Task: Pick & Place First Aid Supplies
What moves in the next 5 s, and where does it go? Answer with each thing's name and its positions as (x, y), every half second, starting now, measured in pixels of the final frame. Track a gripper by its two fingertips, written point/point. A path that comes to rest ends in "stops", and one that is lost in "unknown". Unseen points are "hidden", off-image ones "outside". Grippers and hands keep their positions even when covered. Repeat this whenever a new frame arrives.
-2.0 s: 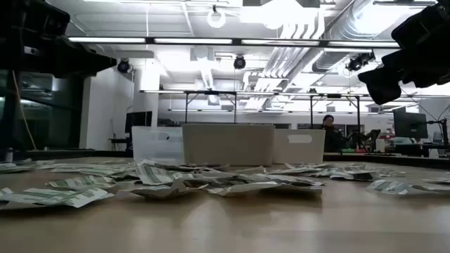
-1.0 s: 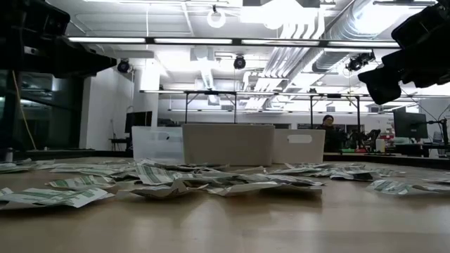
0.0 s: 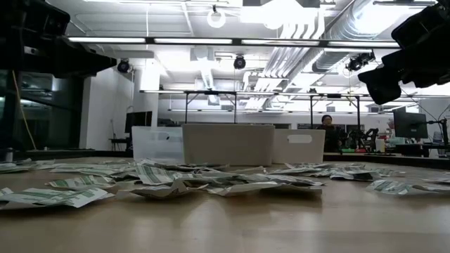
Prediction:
robot's right gripper: (383, 61)/(361, 75) (383, 60)/(361, 75) (383, 61)/(361, 75) (384, 55)/(363, 75) (378, 43)/(367, 69) (370, 48)/(369, 76) (363, 77)/(375, 100) (402, 115)/(423, 128) (430, 138)/outside (423, 137)/(435, 140) (432, 154)/(449, 151)

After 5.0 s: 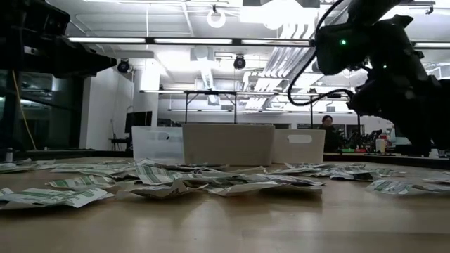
robot's right gripper: (432, 154)/(449, 151) (441, 169)/outside outside outside outside outside (433, 148)/(433, 148) (438, 167)/outside (447, 183)/outside outside outside

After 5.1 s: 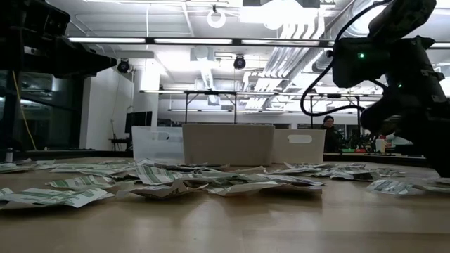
small white bandage packet: (447, 181) (422, 170) (396, 160) (356, 147) (307, 131) (258, 116) hidden hidden hidden hidden hidden
white and green bandage packet: (444, 179) (439, 167) (438, 171) stops
robot's right gripper: outside (408, 162)/(408, 162) (383, 151)/(384, 151) (360, 132)/(360, 132) (307, 88)/(307, 88) (260, 97)/(260, 97) (238, 122)/(238, 122) (247, 137)/(241, 133) (261, 120)/(260, 115) (335, 132)/(344, 132) (398, 155)/(416, 151)

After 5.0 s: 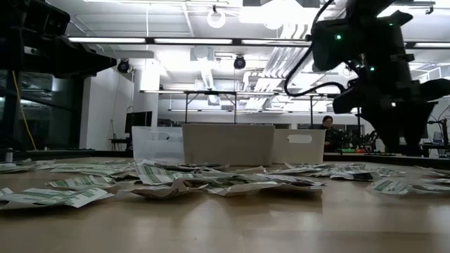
white and green bandage packet: (437, 172) (437, 172) (438, 172) (439, 174) (441, 175) (439, 172) (430, 157) (382, 145) (321, 134) (259, 123) hidden
robot's right gripper: (397, 154)/(414, 150) (417, 165)/(437, 158) (421, 173)/(440, 164) (432, 172)/(448, 163) (440, 181)/(449, 177) (441, 180)/(442, 180) (424, 155)/(424, 155) (383, 127)/(383, 127) (300, 96)/(300, 96) (240, 107)/(240, 107) (231, 123)/(231, 123)

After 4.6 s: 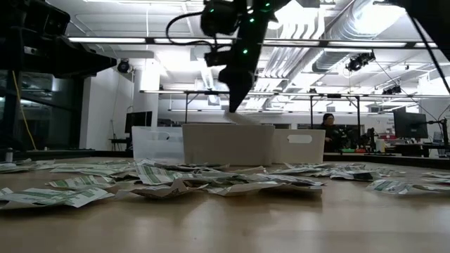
white and green bandage packet: (314, 167) (314, 167) (314, 167) (314, 167) (314, 167) (314, 167) (314, 167) (314, 167) (313, 167) (306, 162) (289, 148)
robot's right gripper: (232, 112)/(232, 112) (235, 128)/(235, 128) (238, 133)/(238, 131) (258, 118)/(259, 117) (307, 123)/(311, 125) (323, 148)/(331, 154) (314, 158)/(322, 163) (311, 163)/(320, 168) (314, 164)/(318, 167) (314, 163)/(314, 164) (300, 145)/(300, 145)

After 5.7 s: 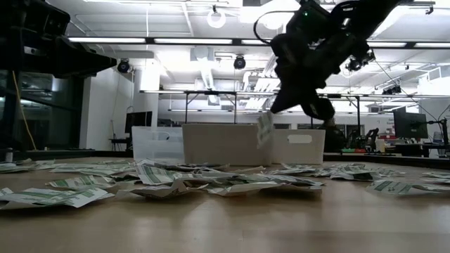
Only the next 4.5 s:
white and green bandage packet: (265, 129) (249, 116) (239, 111) (223, 111) hidden hidden hidden hidden hidden hidden
robot's right gripper: (270, 110)/(270, 110) (249, 88)/(249, 88) (251, 92)/(251, 92) (238, 100)/(238, 100) (238, 108)/(239, 109) (234, 99)/(241, 109) (271, 107)/(274, 116) (308, 138)/(296, 132) (302, 162)/(288, 153) (294, 175)/(281, 164)

